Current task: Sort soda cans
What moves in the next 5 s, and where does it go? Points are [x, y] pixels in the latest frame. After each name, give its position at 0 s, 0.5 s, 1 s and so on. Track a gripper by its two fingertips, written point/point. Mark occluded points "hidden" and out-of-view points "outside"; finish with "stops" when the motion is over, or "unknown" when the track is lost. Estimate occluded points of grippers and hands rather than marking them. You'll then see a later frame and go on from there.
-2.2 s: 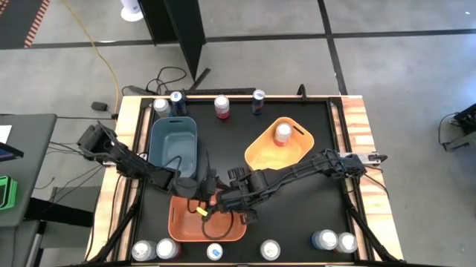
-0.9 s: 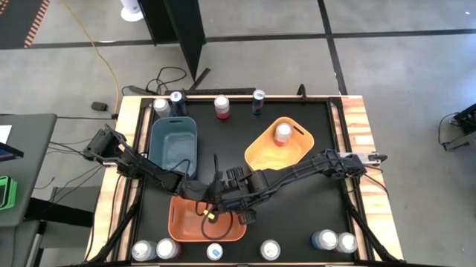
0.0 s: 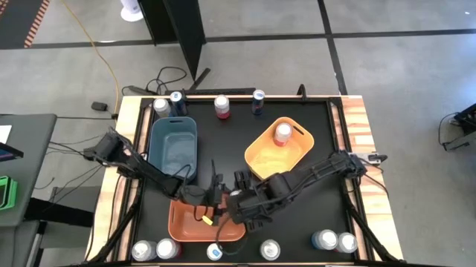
left gripper: [239, 192]/[238, 205] [242, 191]/[240, 205] [242, 191]/[240, 204] [242, 191]/[240, 204] [242, 190]/[240, 205] [241, 189]/[239, 206] [241, 188]/[239, 207] [237, 187]/[234, 210] [233, 186]/[228, 212] [226, 183]/[225, 206] [216, 174]/[220, 197]

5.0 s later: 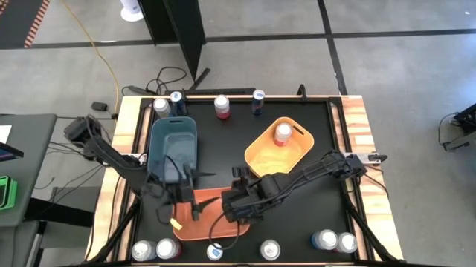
slim blue can: [258, 102] [258, 102] [258, 102] [258, 102] [258, 102] [258, 102] [258, 102] [258, 107] [254, 112] [238, 148] [224, 200]
left gripper: [216, 174]/[220, 197] [204, 163]/[212, 184] [196, 148]/[202, 171] [192, 140]/[197, 164] [192, 138]/[198, 161] stops
right gripper: [233, 187]/[237, 208] [237, 158]/[237, 179] [255, 117]/[243, 127] [264, 99]/[247, 103] [265, 99]/[248, 102] [264, 101]/[249, 103] [264, 103]/[250, 104] [264, 108]/[250, 108] [260, 115]/[246, 113] [240, 148]/[237, 152] [222, 194]/[229, 206]

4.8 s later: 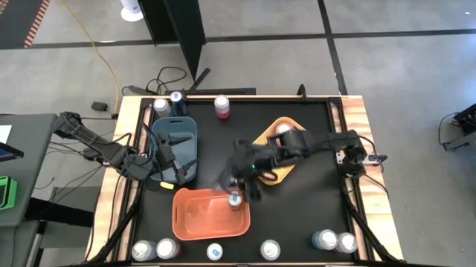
slim blue can: [225, 183] [231, 221] hidden hidden hidden hidden hidden hidden [242, 214] stops
left gripper: [192, 137]/[198, 159] [192, 138]/[198, 160] [195, 144]/[199, 166] [204, 157]/[207, 179] [211, 169]/[215, 191] [214, 177]/[217, 200] [214, 177]/[217, 199] [214, 175]/[217, 197] [214, 172]/[217, 195] [216, 157]/[223, 178] [223, 128]/[228, 148]
right gripper: [222, 179]/[230, 190] [230, 212]/[236, 225] [237, 210]/[242, 223] [238, 209]/[243, 222] [239, 208]/[244, 221] [239, 207]/[244, 221] [240, 201]/[246, 219] [244, 181]/[249, 200] [249, 162]/[251, 180] [270, 148]/[269, 165] [279, 143]/[277, 159]

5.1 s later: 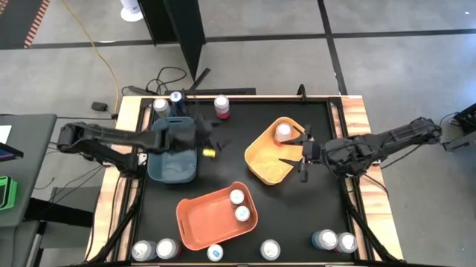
red and white can: [222, 107] [222, 107] [222, 107] [222, 107] [222, 107] [222, 107] [222, 107] [222, 107] [222, 108] [230, 104] [254, 125]
left gripper: [224, 122]/[229, 142] [216, 93]/[222, 102] [226, 96]/[220, 105] [229, 100]/[218, 107] [229, 101]/[217, 109] [228, 102]/[217, 111] [228, 102]/[217, 110] [230, 104]/[220, 112] [231, 105]/[220, 112] [237, 101]/[226, 109] [260, 123]/[248, 131]
right gripper: [280, 142]/[278, 159] [280, 136]/[277, 152] [281, 139]/[279, 155] [282, 139]/[280, 156] [281, 139]/[280, 156] [281, 139]/[280, 155] [281, 139]/[280, 155] [281, 139]/[280, 155] [281, 139]/[280, 155] [282, 138]/[281, 155] [290, 133]/[289, 150]

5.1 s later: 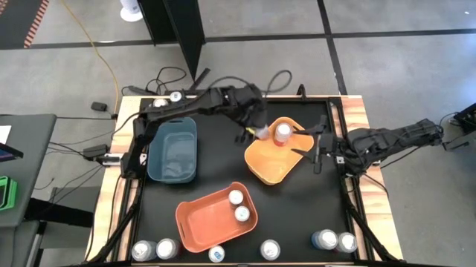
red and white can: [260, 131] [269, 134] [271, 139] [269, 139] [267, 139] [268, 139] [268, 139] [269, 139] [268, 140] [266, 142] [265, 143]
left gripper: [266, 128]/[254, 136] [274, 131]/[263, 139] [277, 136]/[266, 144] [274, 136]/[263, 144] [273, 136]/[262, 144] [274, 136]/[263, 144] [274, 136]/[263, 144] [275, 136]/[263, 144] [277, 135]/[263, 146] [276, 135]/[258, 147] [255, 121]/[238, 135]

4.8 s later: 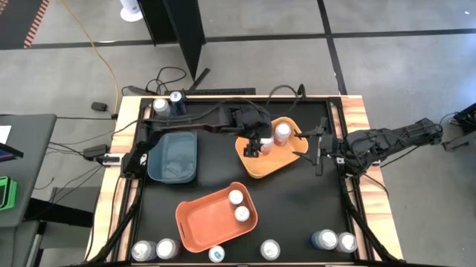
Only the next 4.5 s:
slim blue can: [178, 104] [178, 104] [178, 104] [178, 104] [178, 104] [178, 104] [178, 105] [179, 105] [184, 103] [189, 101]
left gripper: [271, 133]/[253, 145] [231, 104]/[216, 119] [201, 84]/[183, 93] [188, 95]/[170, 98] [187, 97]/[170, 100] [186, 99]/[170, 102] [186, 100]/[171, 104] [186, 101]/[173, 106] [191, 100]/[179, 106] [196, 99]/[184, 107]

